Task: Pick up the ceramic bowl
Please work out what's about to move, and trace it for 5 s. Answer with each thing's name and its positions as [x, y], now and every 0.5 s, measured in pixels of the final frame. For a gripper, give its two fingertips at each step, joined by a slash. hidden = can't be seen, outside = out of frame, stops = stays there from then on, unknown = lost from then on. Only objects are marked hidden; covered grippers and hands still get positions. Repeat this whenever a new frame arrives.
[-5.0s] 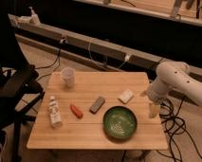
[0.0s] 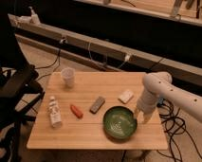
robot's right gripper: [146, 127]/[134, 118] [150, 130]/[132, 118] [148, 131]/[128, 118] [143, 134]/[126, 124] [140, 132]/[128, 125] stops

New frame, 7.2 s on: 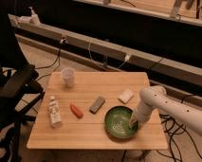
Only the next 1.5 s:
green ceramic bowl: [122, 123] [122, 123] [122, 123] [118, 119]
robot's right gripper: [137, 131]/[132, 128] [140, 133]/[129, 126] [138, 131]/[131, 127] [134, 124]/[133, 123]

